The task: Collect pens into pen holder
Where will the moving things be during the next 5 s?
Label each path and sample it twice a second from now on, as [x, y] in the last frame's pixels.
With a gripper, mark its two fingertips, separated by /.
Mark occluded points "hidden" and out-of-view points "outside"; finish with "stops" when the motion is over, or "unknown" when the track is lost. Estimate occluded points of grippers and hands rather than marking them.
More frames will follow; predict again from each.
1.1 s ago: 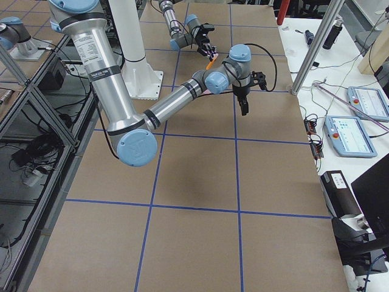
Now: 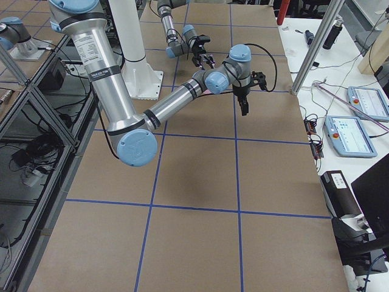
robot's left gripper: [213, 71]/[205, 72] [221, 67]/[209, 70] [231, 57]/[221, 59] [236, 30]/[229, 32] [237, 13]/[231, 16] outside/[230, 0] outside outside outside stops
robot's right gripper: [240, 101]/[244, 115] [242, 103]/[247, 116] [242, 121]/[248, 136] [234, 159]/[242, 177] [215, 188]/[220, 209] [208, 195]/[211, 217] [209, 194]/[212, 216] [210, 193]/[214, 215] [211, 192]/[214, 214] [205, 196]/[208, 218] [204, 197]/[206, 219]

